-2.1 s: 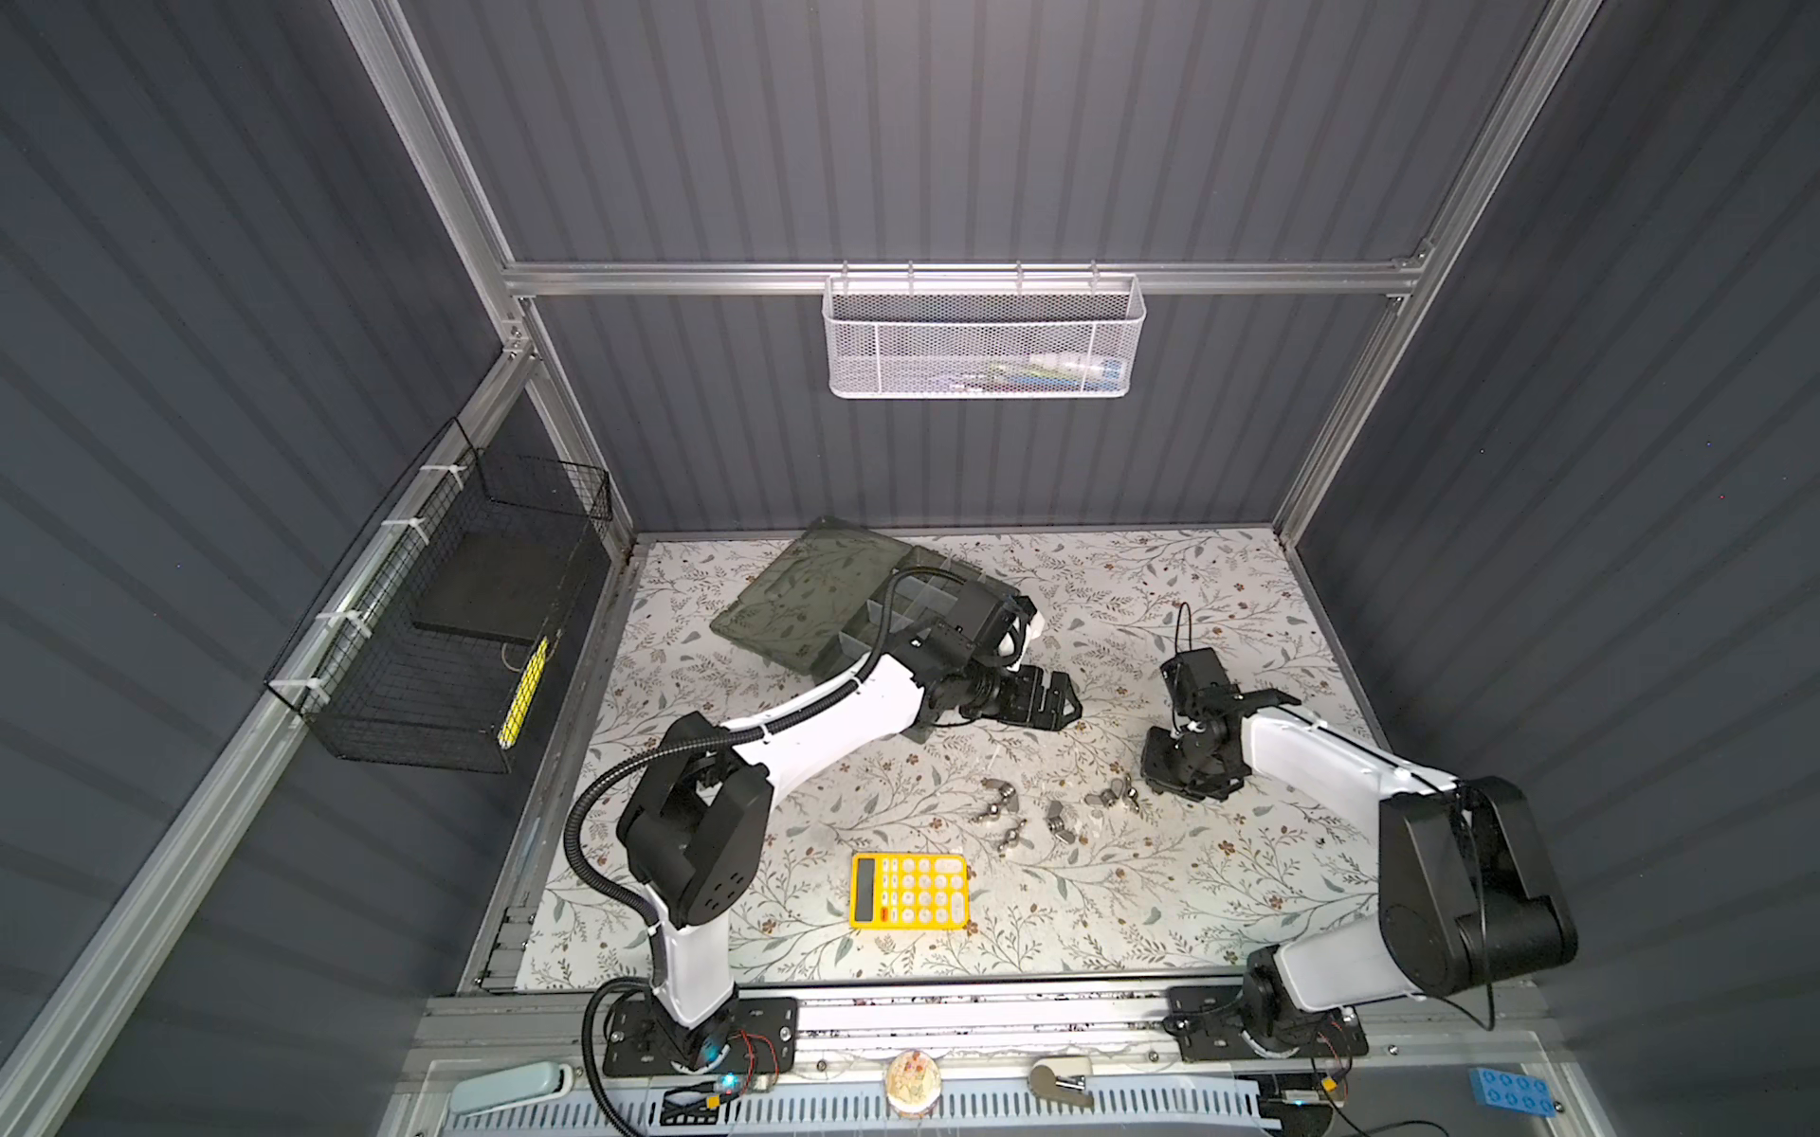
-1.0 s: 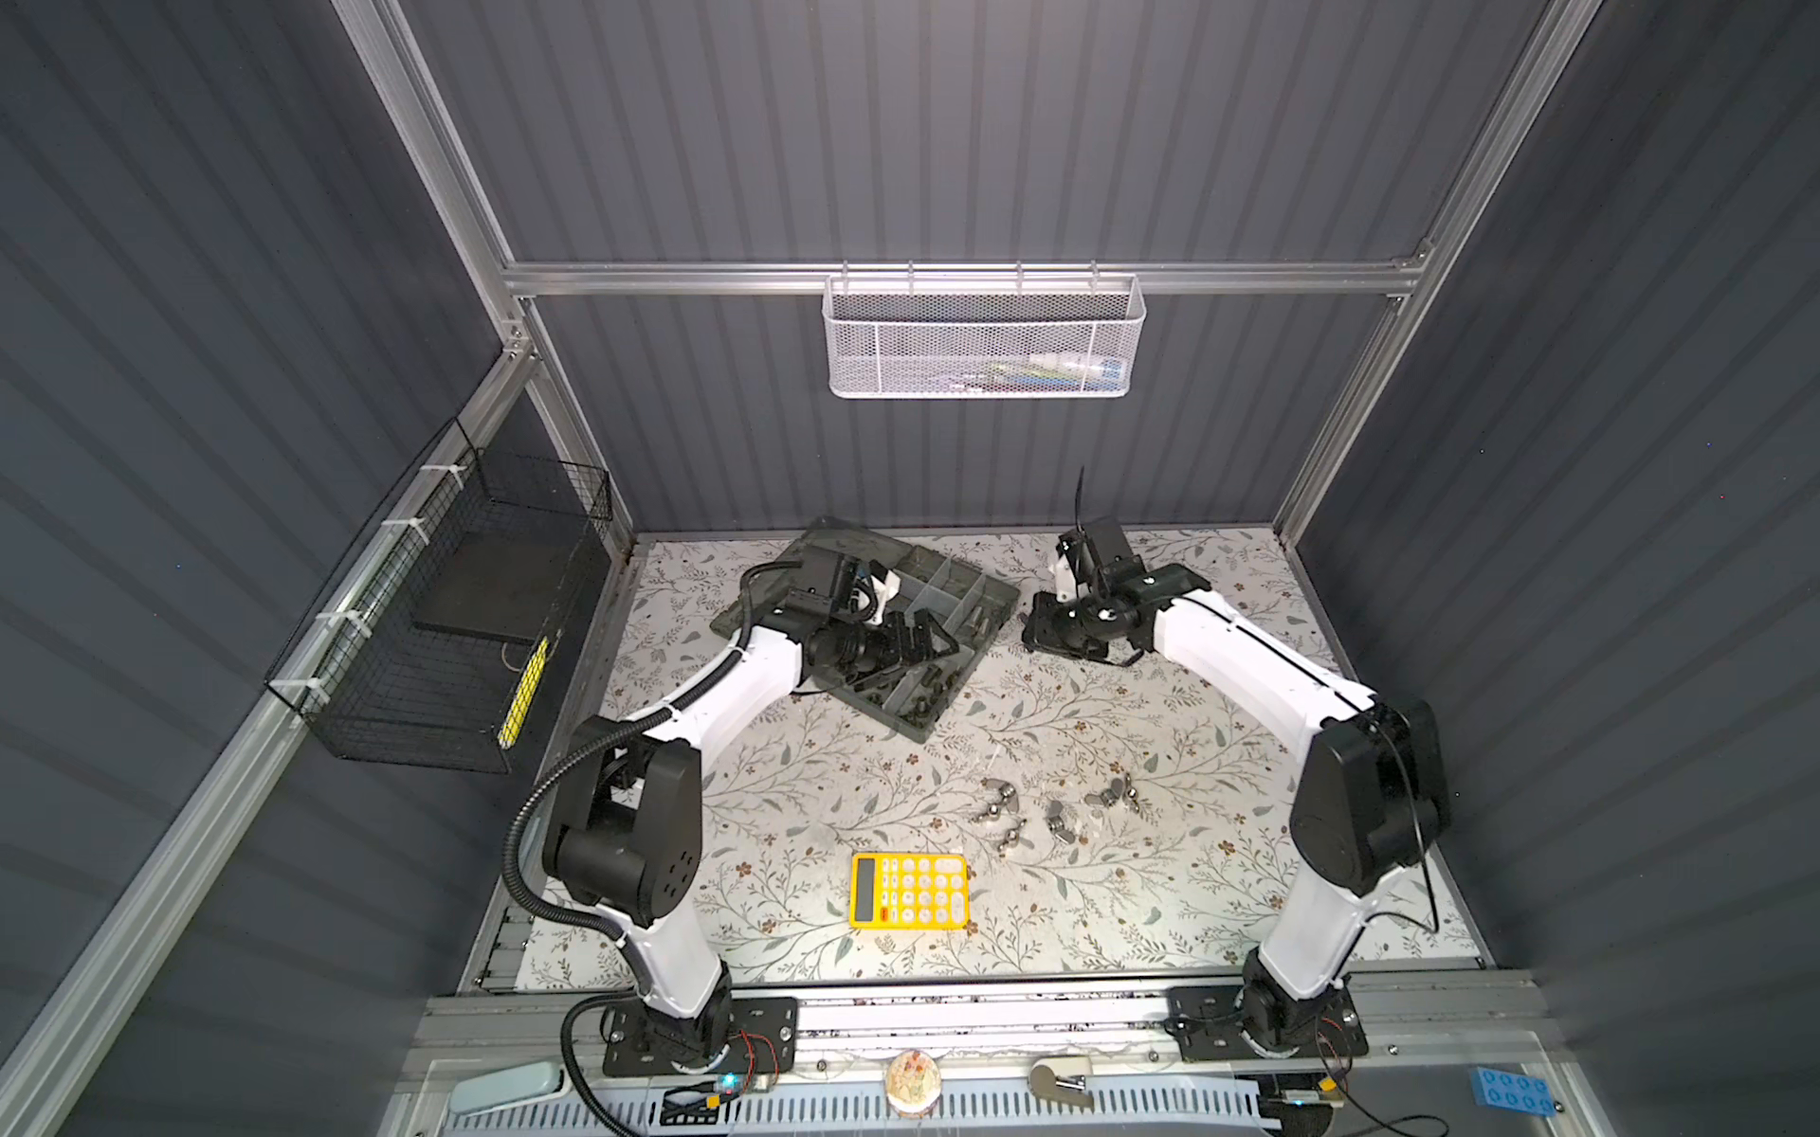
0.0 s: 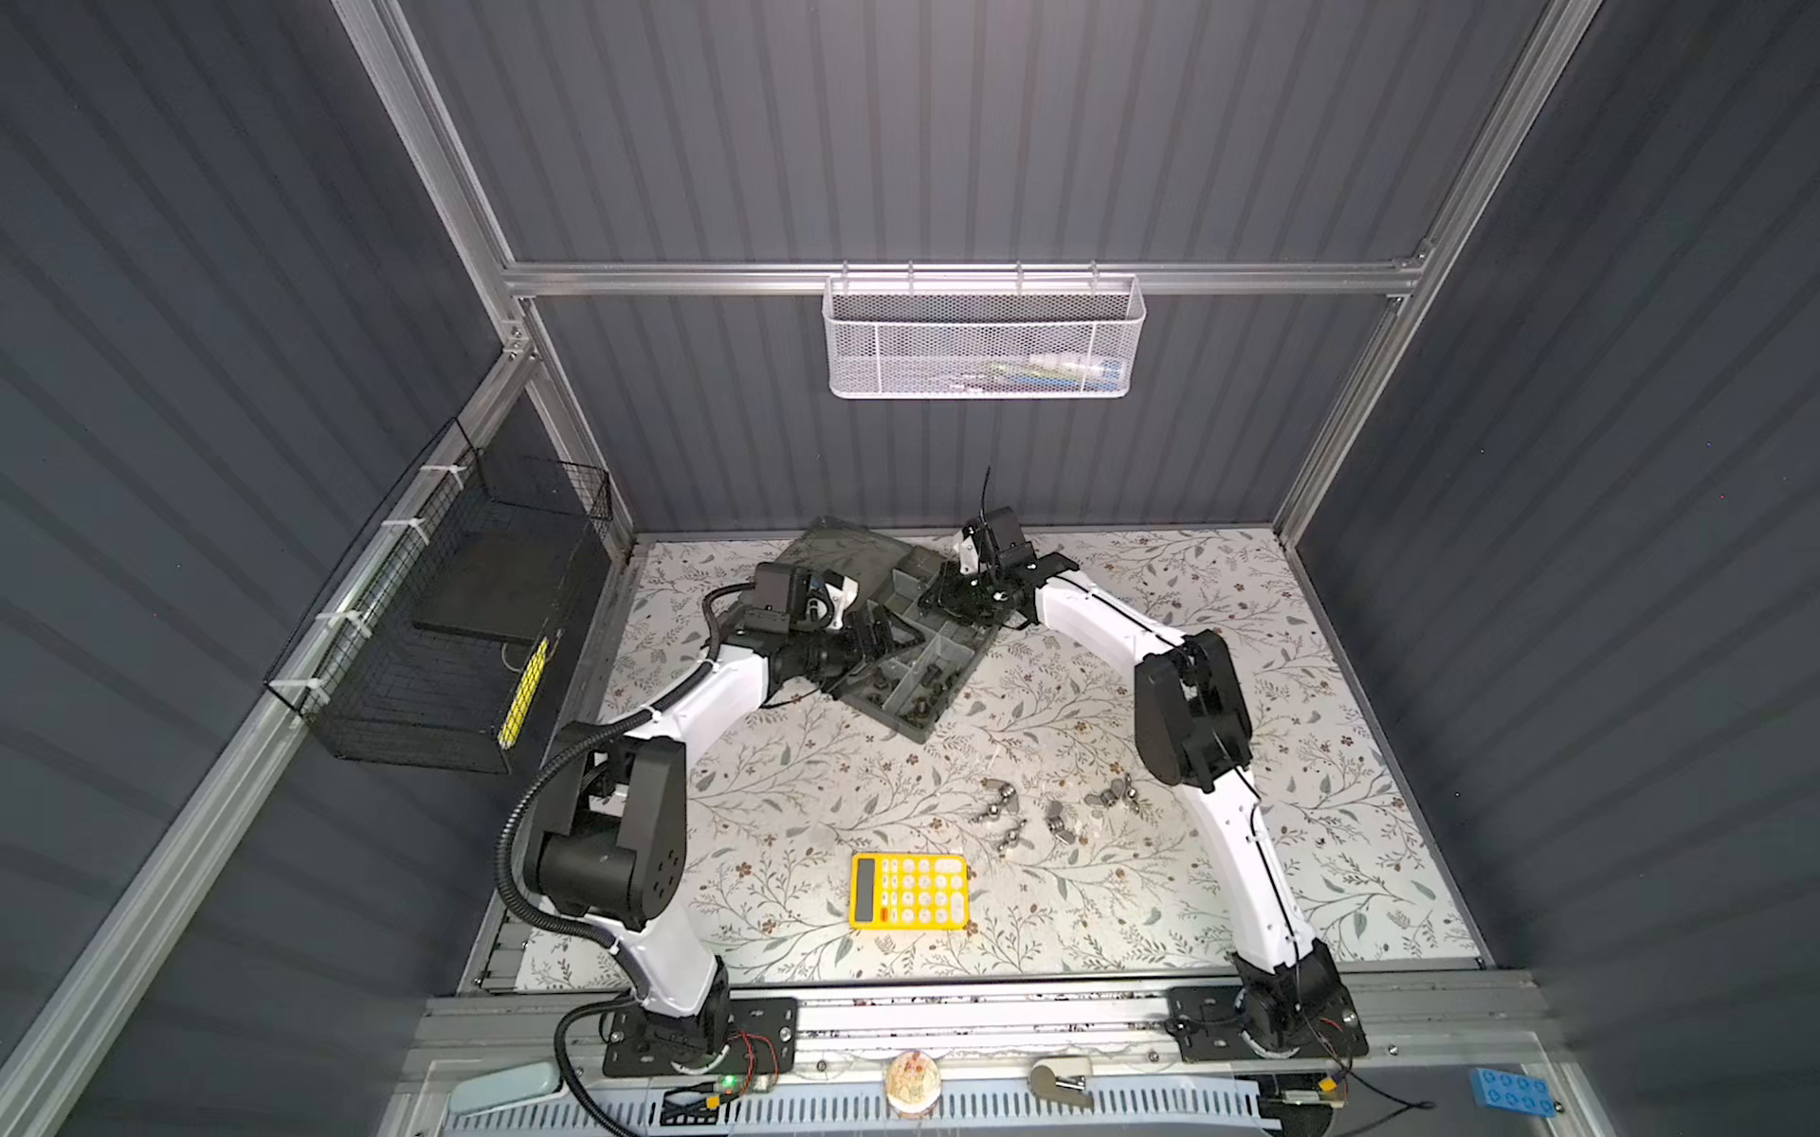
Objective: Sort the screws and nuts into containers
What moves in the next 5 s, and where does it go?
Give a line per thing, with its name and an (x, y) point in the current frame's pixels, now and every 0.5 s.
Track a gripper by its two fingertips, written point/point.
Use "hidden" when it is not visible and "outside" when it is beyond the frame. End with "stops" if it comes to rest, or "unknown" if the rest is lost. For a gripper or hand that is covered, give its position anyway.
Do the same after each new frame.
robot's left gripper: (882, 670)/(922, 638) (881, 671)/(921, 638) (876, 672)/(918, 641) (918, 715)/(975, 704) (933, 797)/(986, 809) (948, 826)/(982, 837) (971, 817)/(990, 824) (979, 820)/(982, 821) (996, 793)/(1000, 795) (981, 664)/(985, 664) (948, 618)/(950, 618)
robot's right gripper: (917, 603)/(925, 607) (913, 605)/(930, 614) (925, 567)/(960, 582) (988, 629)/(1045, 647) (1057, 714)/(1117, 731) (1066, 760)/(1125, 777) (1056, 758)/(1115, 776) (1053, 759)/(1111, 777) (1038, 729)/(1095, 744) (1036, 682)/(1088, 701) (1011, 652)/(1056, 676)

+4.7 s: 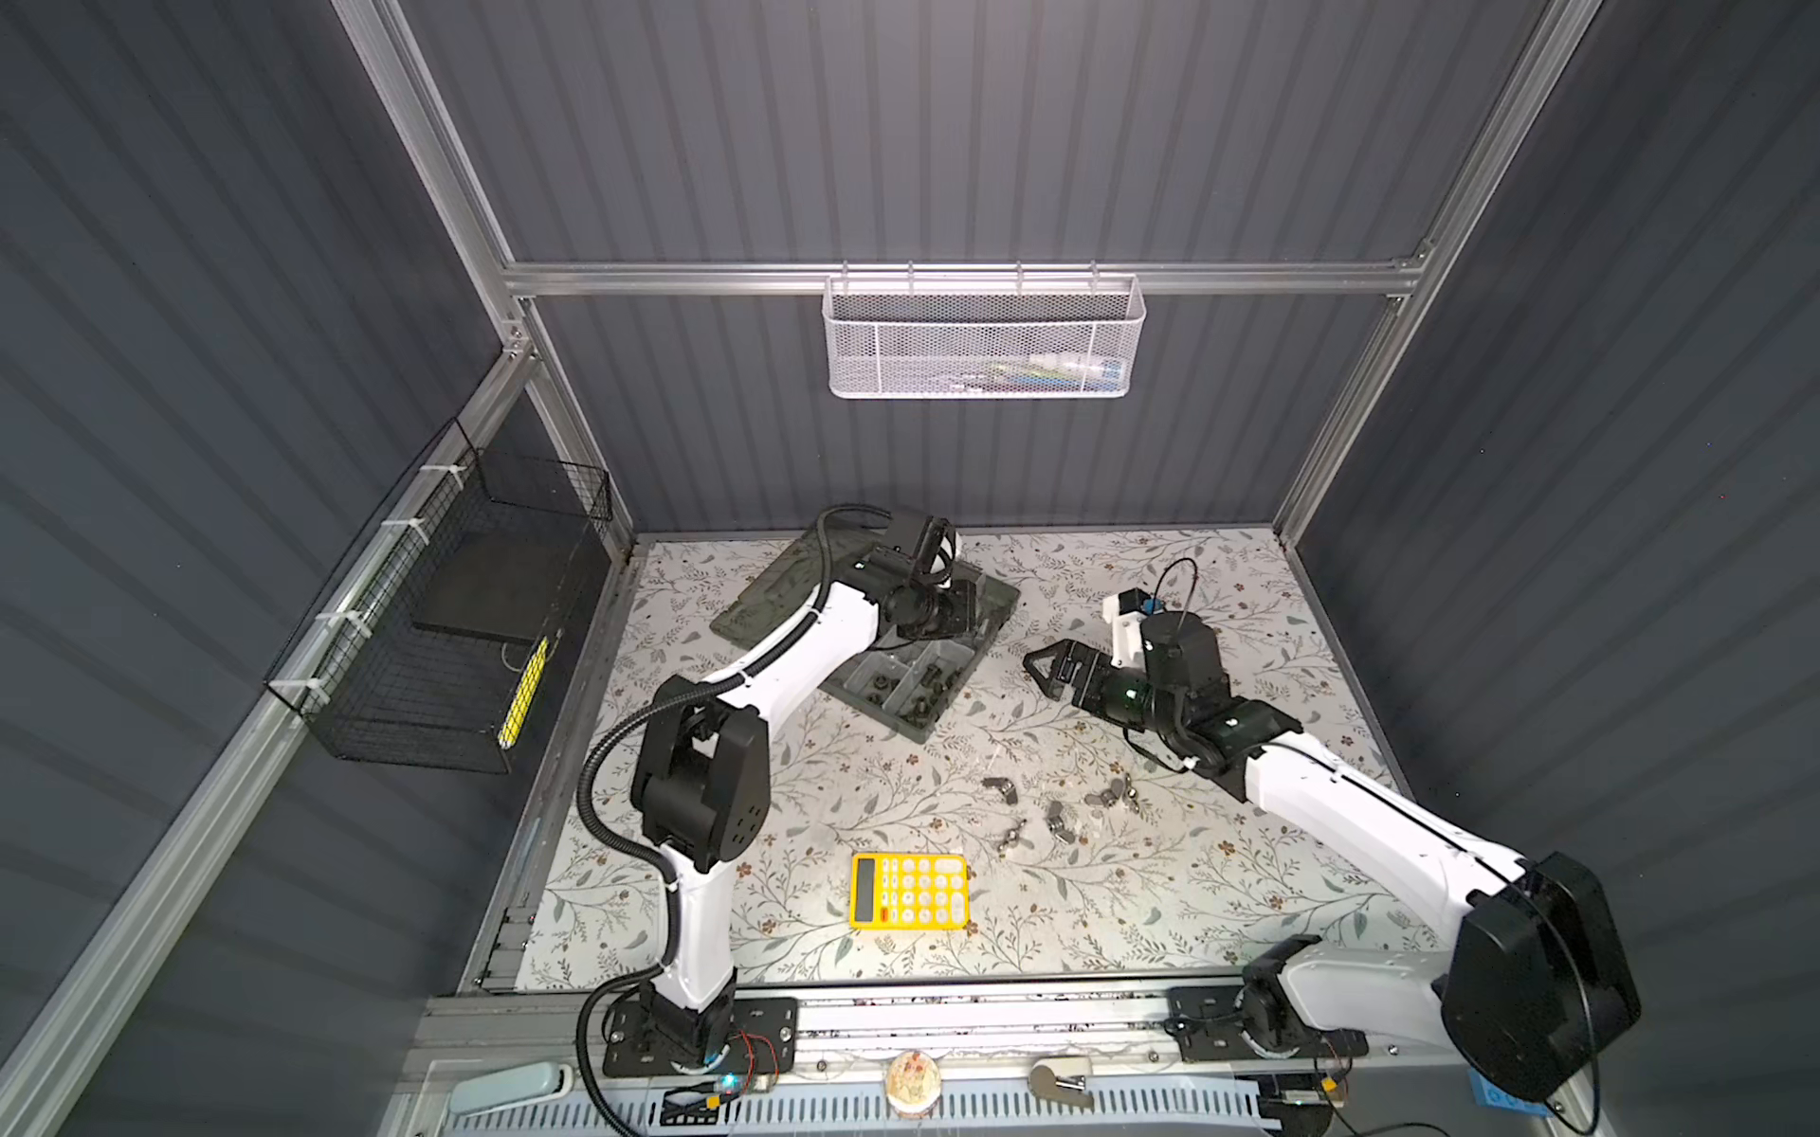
robot's left gripper: (971, 622)/(974, 621) (934, 623)/(937, 622) (932, 618)/(936, 617) (927, 616)/(941, 612) (928, 617)/(959, 608) (944, 643)/(1004, 636) (963, 700)/(1021, 702) (1003, 728)/(1058, 743) (1011, 750)/(1063, 771) stops
robot's right gripper: (1025, 661)/(1074, 682) (1002, 647)/(1045, 672) (992, 648)/(1033, 674) (1006, 637)/(1042, 664) (1018, 633)/(1057, 660) (1064, 664)/(1117, 687) (1089, 737)/(1152, 760) (1115, 791)/(1161, 809) (1125, 801)/(1153, 813) (1123, 794)/(1145, 804) (1115, 788)/(1129, 793)

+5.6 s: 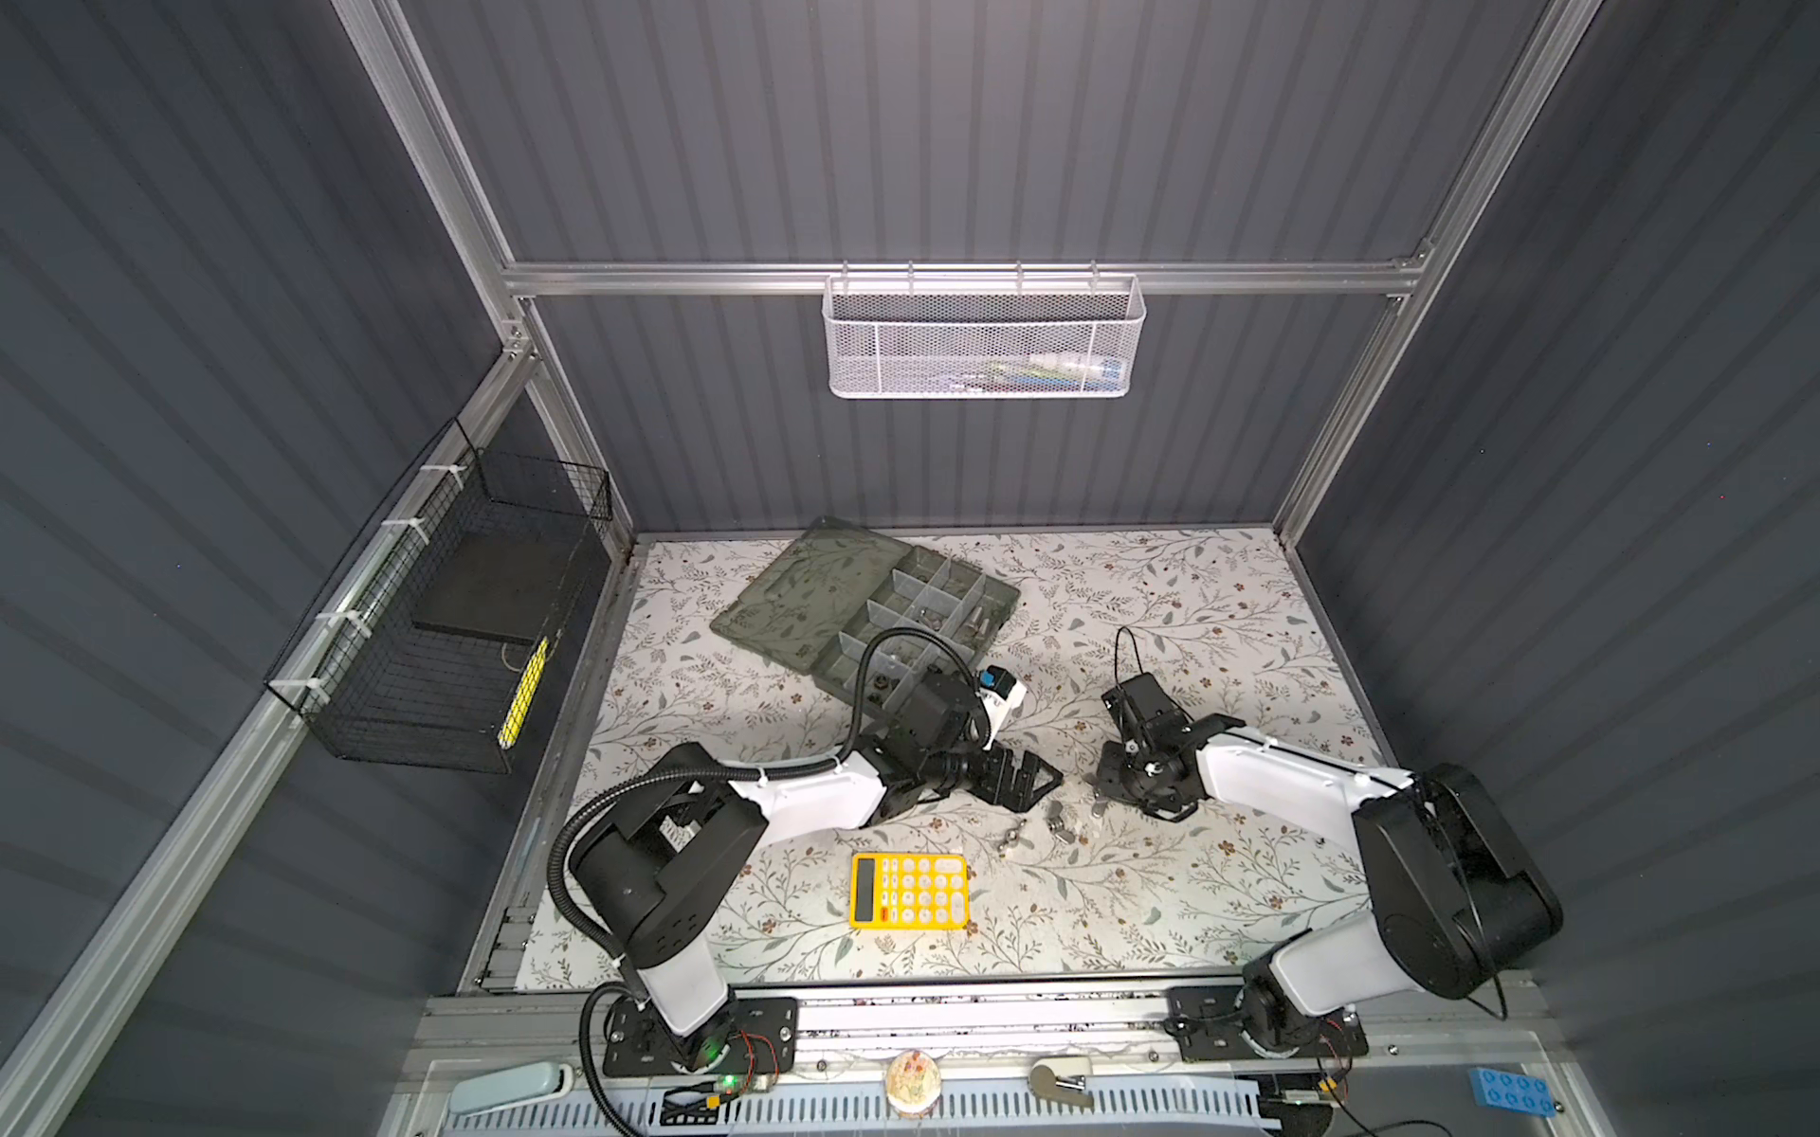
robot's left gripper: (1010, 757)/(1062, 781) (1007, 752)/(1060, 777) (1001, 746)/(1055, 772) (975, 723)/(1035, 752) (903, 666)/(969, 678) (859, 635)/(921, 630) (873, 635)/(925, 626) stops
robot's right gripper: (1112, 785)/(1125, 789) (1112, 787)/(1125, 791) (1103, 770)/(1116, 774) (1086, 743)/(1099, 747) (1019, 663)/(1029, 668) (951, 599)/(959, 605) (920, 586)/(927, 593) (922, 596)/(928, 604) (923, 601)/(932, 612) (921, 595)/(934, 611) (929, 579)/(953, 604)

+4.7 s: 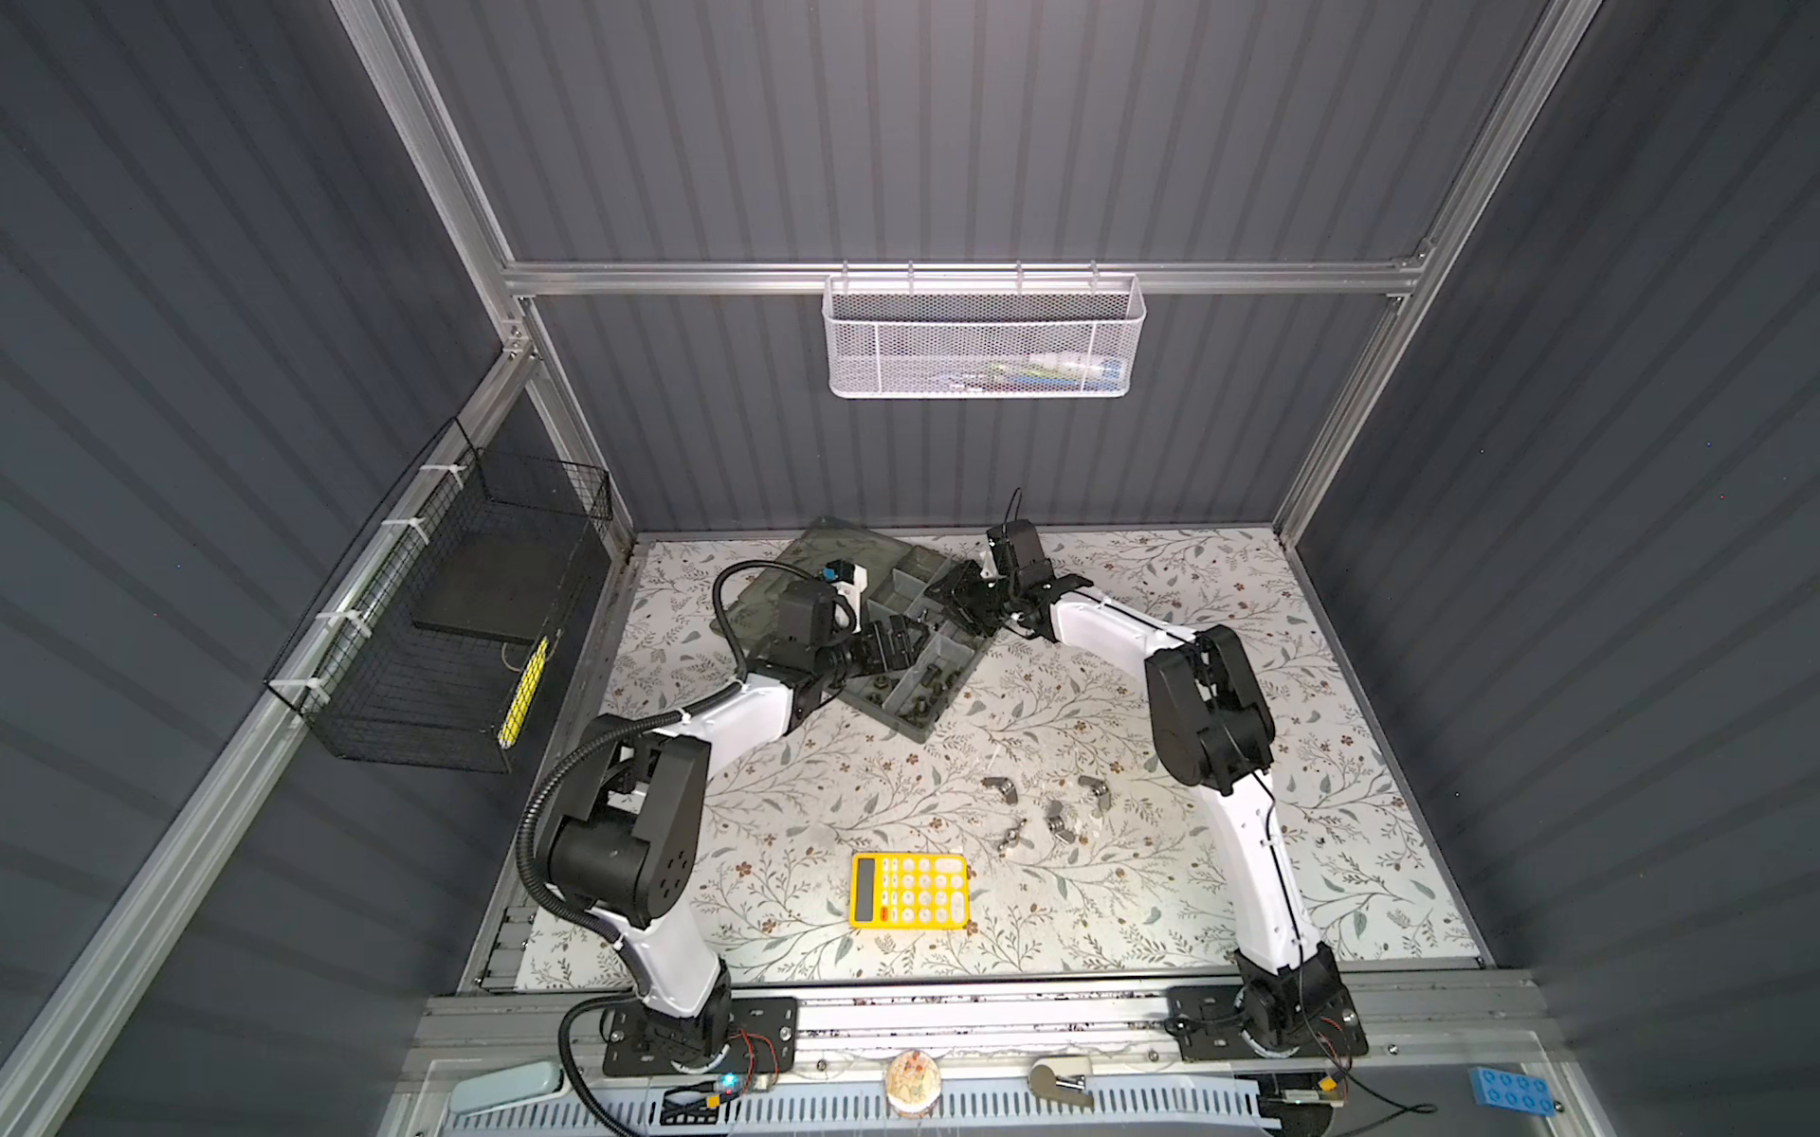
robot's left gripper: (875, 640)/(927, 631) (875, 640)/(926, 631) (889, 640)/(945, 634) (949, 725)/(1004, 738) (984, 823)/(1017, 845) (990, 839)/(1006, 850) (997, 843)/(1000, 846) (998, 842)/(1001, 844) (1011, 789)/(1015, 791) (975, 685)/(978, 686) (937, 626)/(940, 625)
robot's right gripper: (923, 592)/(939, 611) (943, 574)/(975, 605) (1017, 616)/(1069, 644) (1068, 701)/(1127, 712) (1089, 719)/(1152, 719) (1112, 712)/(1173, 721) (1111, 712)/(1169, 724) (1103, 713)/(1159, 724) (1096, 718)/(1143, 719) (1054, 694)/(1105, 680) (978, 687)/(1036, 664)

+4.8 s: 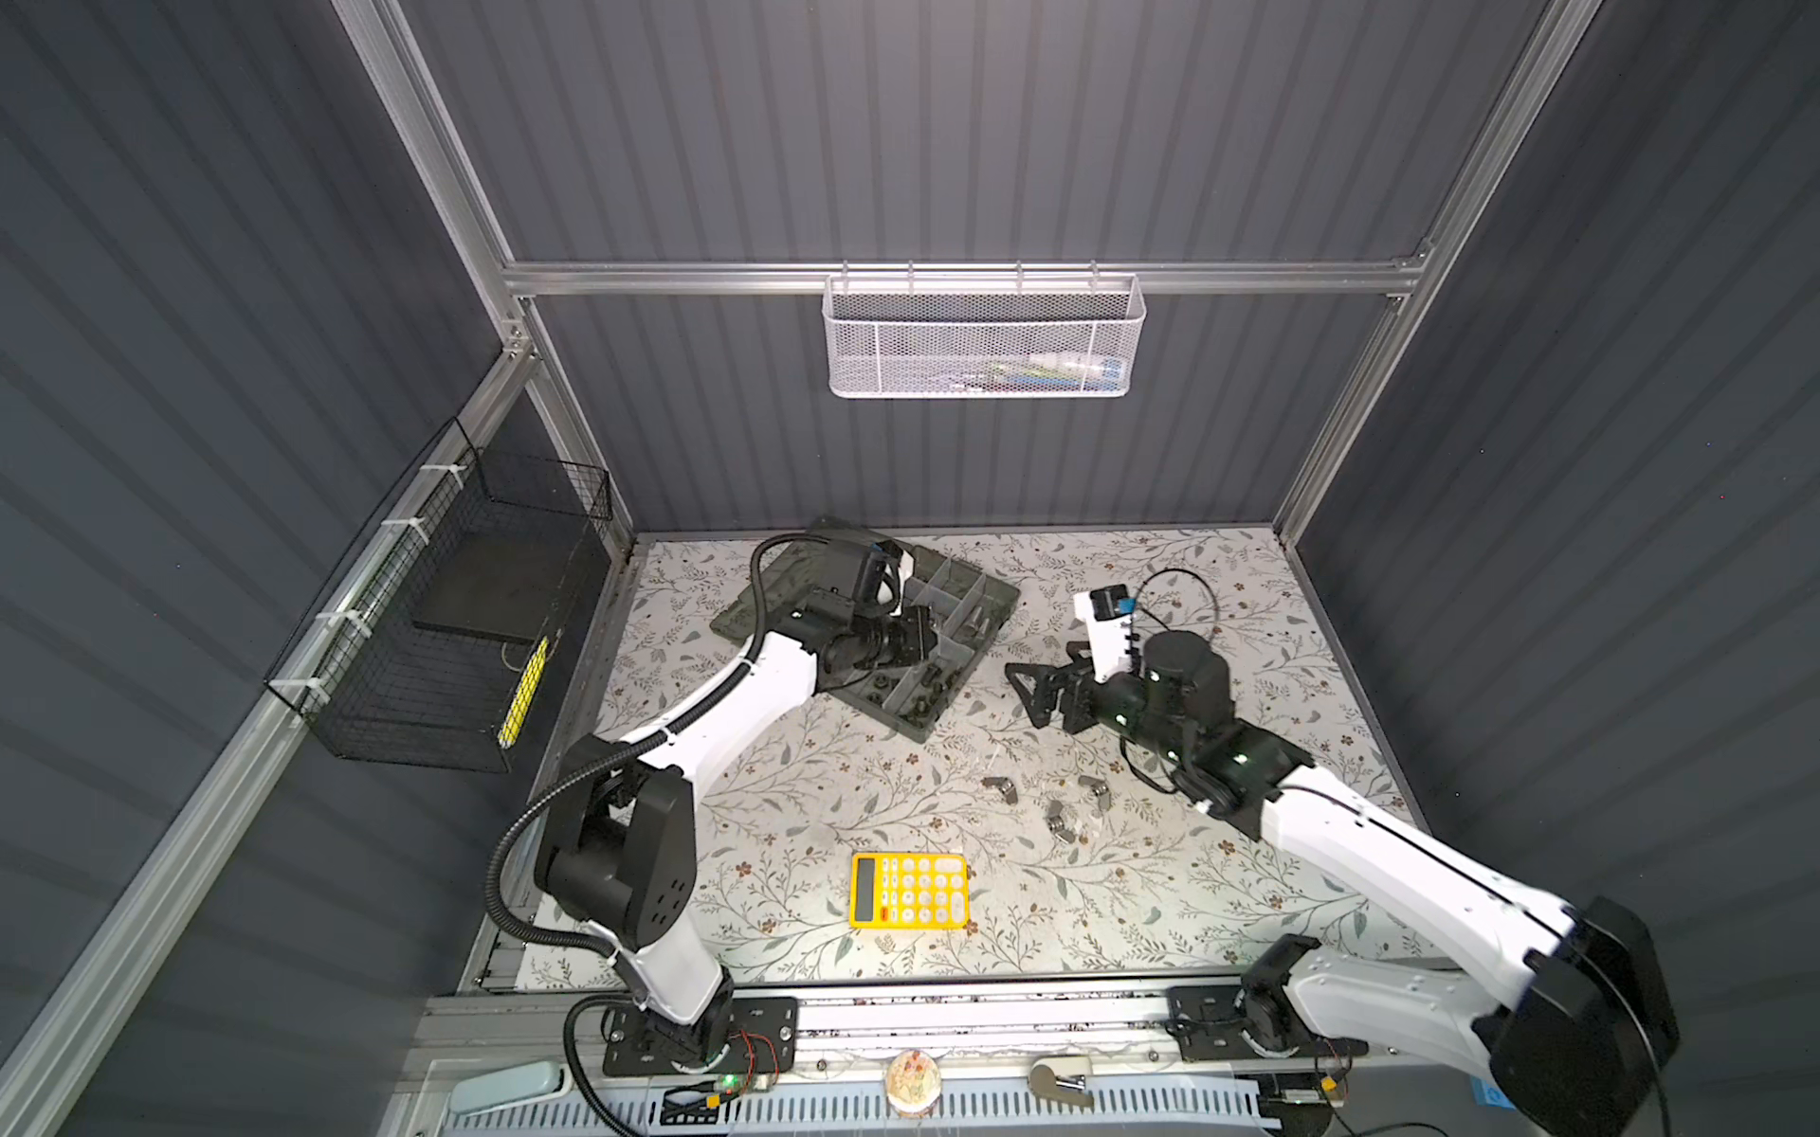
robot's left gripper: (935, 642)/(938, 642) (935, 612)/(938, 611) (939, 609)/(942, 608) (937, 619)/(939, 618) (929, 616)/(945, 610) (912, 591)/(967, 575) (940, 604)/(1001, 597) (964, 683)/(1024, 688) (1000, 738)/(1056, 756) (993, 749)/(1048, 772) (993, 747)/(1048, 770)
robot's right gripper: (1007, 669)/(1064, 648) (966, 678)/(1025, 655) (983, 662)/(1043, 648) (984, 664)/(1043, 652) (989, 664)/(1047, 653) (1004, 661)/(1063, 652) (1035, 654)/(1094, 653) (1079, 702)/(1146, 705) (1094, 773)/(1143, 779) (1084, 790)/(1121, 793) (1091, 793)/(1118, 795)

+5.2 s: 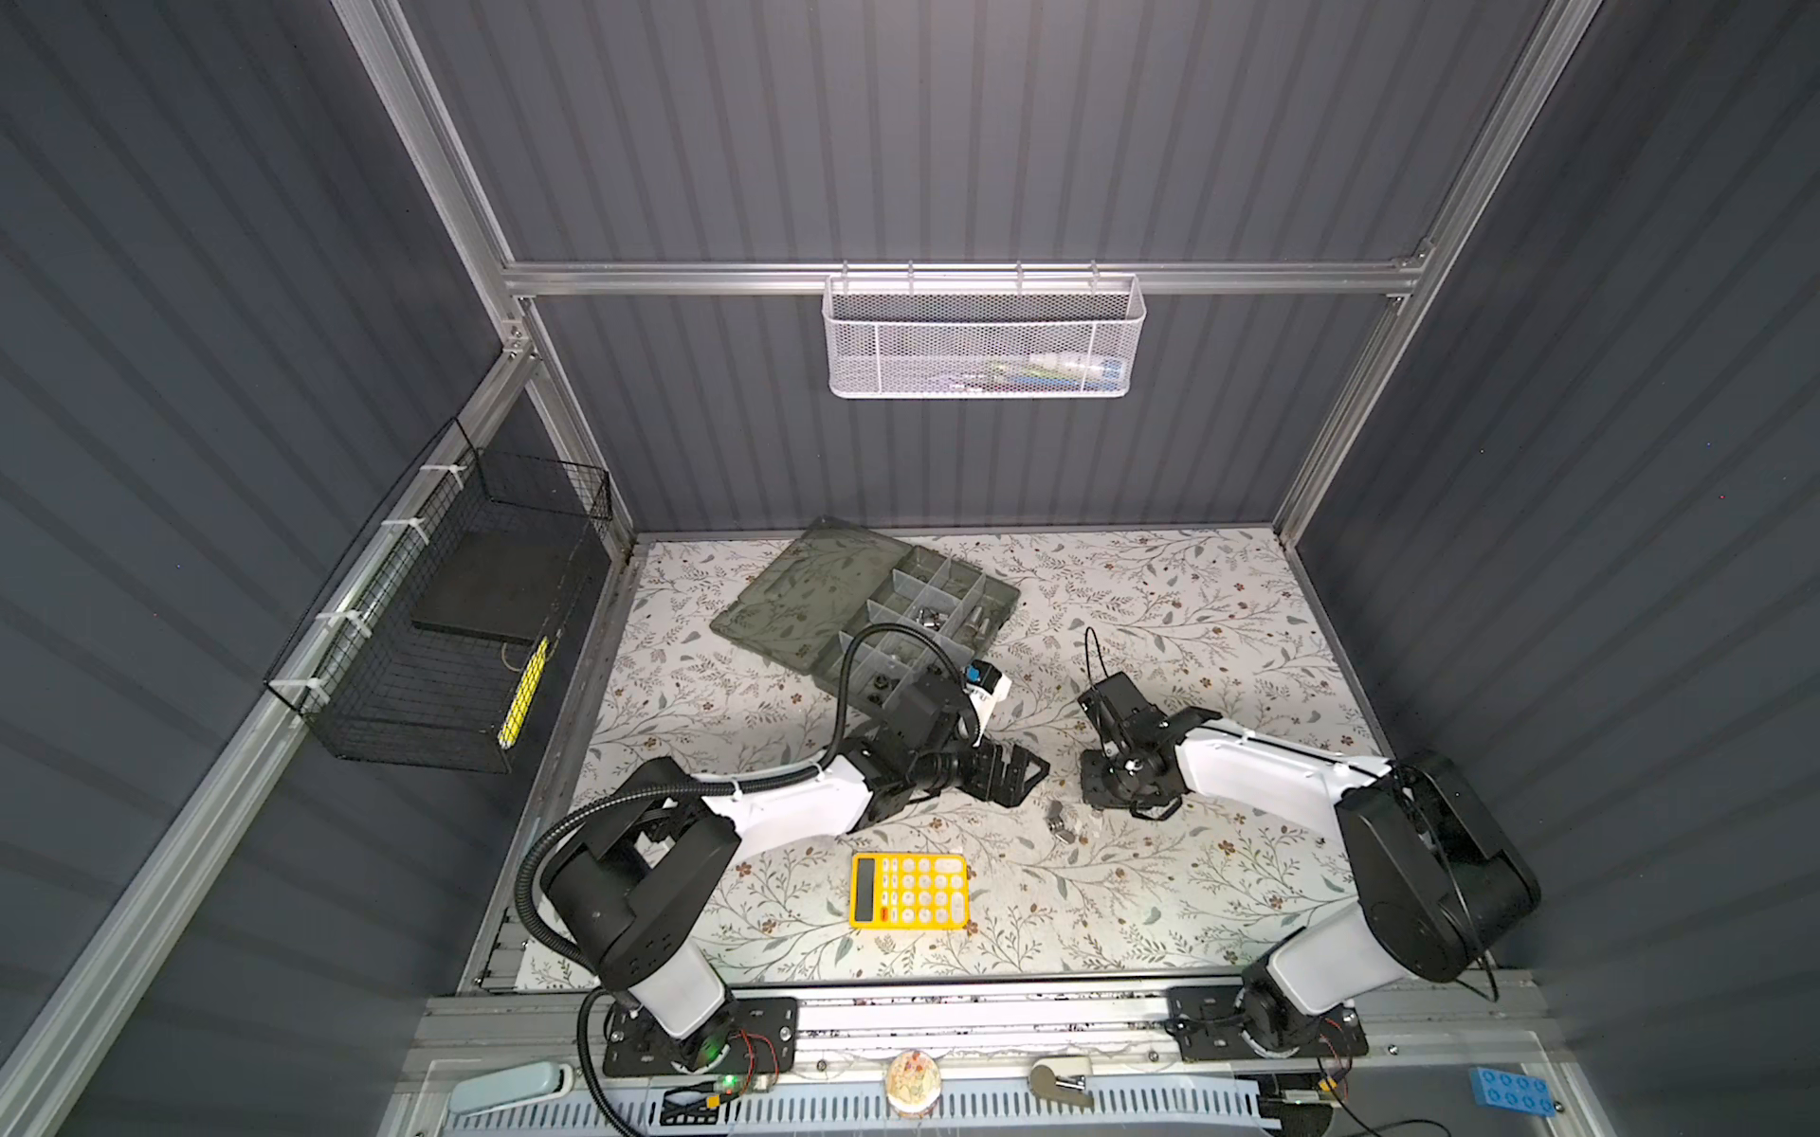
robot's left gripper: (993, 746)/(1048, 770) (992, 745)/(1047, 770) (986, 744)/(1042, 769) (955, 723)/(1014, 742) (906, 703)/(970, 713) (864, 692)/(932, 688) (832, 698)/(901, 685) (832, 706)/(899, 690) (846, 705)/(912, 692) (882, 700)/(946, 702) (901, 709)/(966, 709)
robot's right gripper: (1093, 791)/(1114, 792) (1095, 793)/(1108, 793) (1093, 789)/(1106, 789) (1071, 744)/(1083, 745) (1018, 672)/(1030, 673) (950, 598)/(960, 599) (923, 596)/(932, 600) (922, 606)/(933, 611) (915, 600)/(935, 609) (927, 584)/(966, 597) (1001, 648)/(1063, 655)

